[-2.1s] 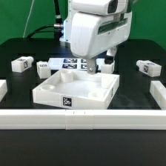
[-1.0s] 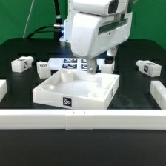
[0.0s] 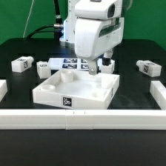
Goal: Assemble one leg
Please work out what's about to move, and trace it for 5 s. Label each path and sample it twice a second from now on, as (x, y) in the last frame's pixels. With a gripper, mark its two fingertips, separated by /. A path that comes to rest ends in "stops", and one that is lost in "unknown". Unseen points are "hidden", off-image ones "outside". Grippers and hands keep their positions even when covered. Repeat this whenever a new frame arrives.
white square tabletop: (78, 89) (78, 89) (78, 89) (78, 89) (77, 90) (77, 91) (81, 92) (88, 93) (114, 94) (123, 95) (126, 96)
gripper: (95, 74)/(105, 66) (91, 76)/(100, 68) (88, 82)/(96, 73) (90, 83)/(97, 75) (94, 79)/(94, 78) (94, 79)/(94, 78) (97, 81)/(97, 80) (97, 81)/(97, 80) (117, 83)/(117, 82) (123, 85)/(122, 84) (124, 87)/(121, 82)

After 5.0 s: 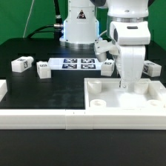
gripper: (124, 87)/(121, 82) (125, 90)/(120, 80) (123, 82)/(122, 72) (130, 66)/(132, 58) (126, 65)/(140, 59) (138, 61)/(159, 59) (136, 61)/(156, 59) (141, 60)/(160, 58) (140, 65)/(160, 65) (137, 69)/(157, 69) (143, 69)/(152, 69)

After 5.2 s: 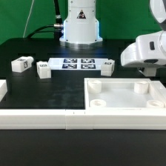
white table leg with tags: (147, 68) (145, 57) (147, 43) (149, 45) (152, 46) (148, 47) (147, 50) (149, 54) (151, 61) (154, 66) (157, 74)
gripper: (143, 69)/(152, 69) (140, 58)/(149, 58) (141, 44)/(151, 44) (144, 47)/(154, 47) (146, 46)/(156, 45) (143, 47)/(154, 45) (141, 48)/(152, 46) (146, 54)/(156, 53) (151, 63)/(162, 61) (148, 65)/(160, 64) (151, 72)/(162, 72)

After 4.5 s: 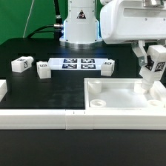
white table leg with tags: (154, 66) (157, 74) (160, 81) (160, 86) (159, 87) (159, 87) (159, 87) (159, 87) (159, 87) (159, 86) (159, 85)
gripper: (148, 65)/(160, 64) (151, 72)/(162, 72) (155, 79)/outside (156, 85)/outside (155, 85)/(165, 84) (147, 85)/outside (148, 69)/outside (149, 74)/outside (150, 76)/outside (154, 79)/outside (157, 78)/outside

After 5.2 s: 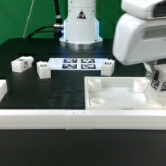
white table leg with tags: (159, 85) (158, 85) (156, 85) (155, 85) (154, 85) (154, 85) (157, 85) stops
gripper: (155, 78)/outside (151, 77)/outside (154, 76)/outside (152, 74)/outside (143, 77)/outside (141, 81)/outside (148, 81)/outside (150, 80)/(165, 80) (151, 78)/(165, 82) (154, 77)/(165, 83) (150, 76)/outside

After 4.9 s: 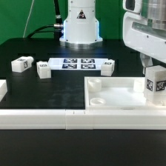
gripper: (150, 76)/outside (146, 77)/outside (145, 80)/outside (150, 81)/outside (152, 81)/outside (150, 80)/(165, 83) (152, 79)/(161, 84) (150, 76)/outside (146, 77)/outside (142, 79)/outside (148, 81)/outside

